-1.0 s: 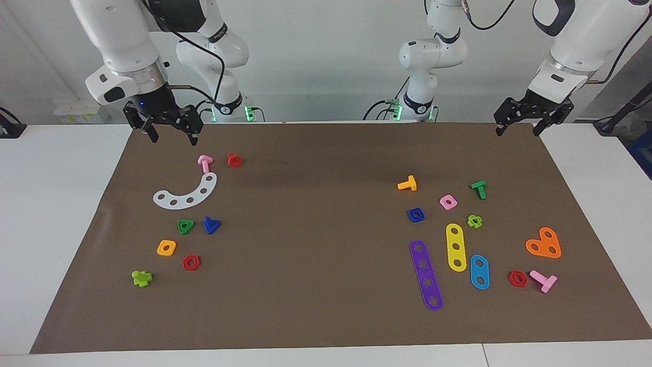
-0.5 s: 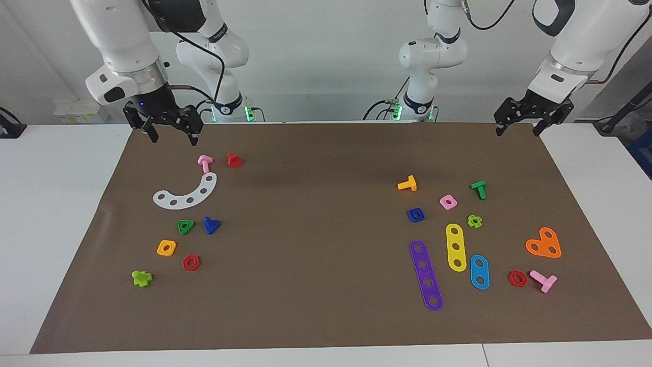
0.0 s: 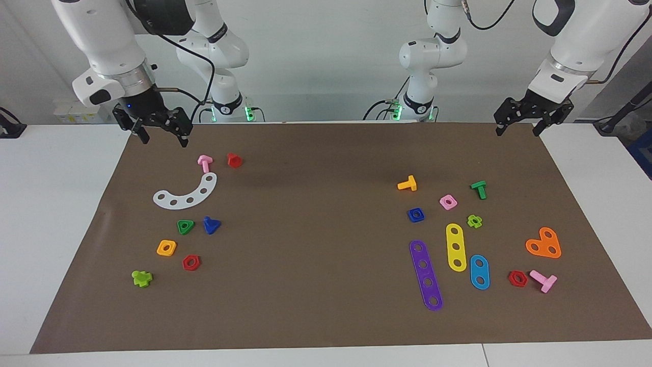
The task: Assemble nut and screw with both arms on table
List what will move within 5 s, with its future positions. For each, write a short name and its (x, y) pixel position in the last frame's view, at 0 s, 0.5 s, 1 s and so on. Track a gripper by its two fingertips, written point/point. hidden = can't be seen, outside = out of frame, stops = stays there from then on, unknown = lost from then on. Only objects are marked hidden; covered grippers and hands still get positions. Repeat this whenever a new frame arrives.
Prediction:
blue triangular-head screw: (212, 225) (212, 225) (212, 225) (212, 225) (212, 225) (213, 225) (231, 222) (273, 215) (310, 212) (331, 212) (327, 212)
robot's left gripper: (501, 132)/(536, 132) (501, 132)/(536, 132) (501, 132)/(536, 132) (501, 132)/(536, 132) (499, 132)/(533, 132) (490, 140)/(524, 141) (442, 183)/(473, 182) (423, 214)/(447, 210) (414, 220)/(431, 217) (409, 218)/(426, 215) (410, 216)/(423, 214)
robot's right gripper: (148, 142)/(184, 145) (162, 175)/(195, 178) (178, 211)/(208, 212) (190, 220)/(216, 220) (200, 224)/(216, 224) (208, 225)/(214, 225) (212, 224)/(217, 224) (269, 213)/(274, 214) (307, 210)/(313, 211) (327, 210)/(333, 211) (319, 210)/(331, 213)

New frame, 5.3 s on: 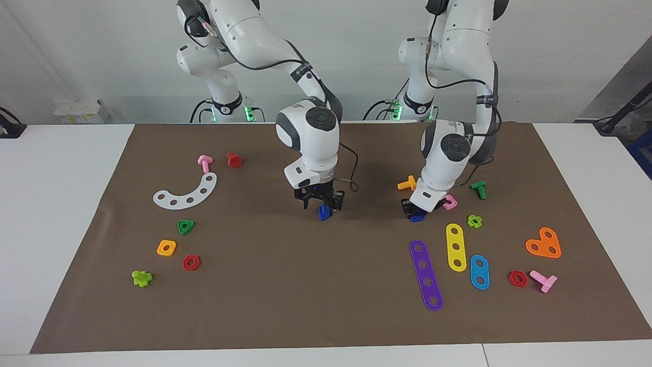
blue square nut: (416, 215) (391, 212) (341, 201) (328, 202) (326, 205) stops
robot's left gripper: (410, 216)/(422, 214) (386, 213)/(399, 211) (330, 202)/(343, 199) (321, 204)/(334, 201) (319, 206)/(332, 203) (318, 209)/(331, 206) (318, 207)/(330, 204) (319, 207)/(331, 203) (313, 207)/(338, 201) (339, 211)/(366, 204) (434, 208)/(465, 206)
robot's right gripper: (306, 208)/(329, 214) (248, 197)/(277, 206) (185, 178)/(217, 186) (153, 154)/(188, 160) (146, 143)/(182, 147) (154, 139)/(189, 143) stops

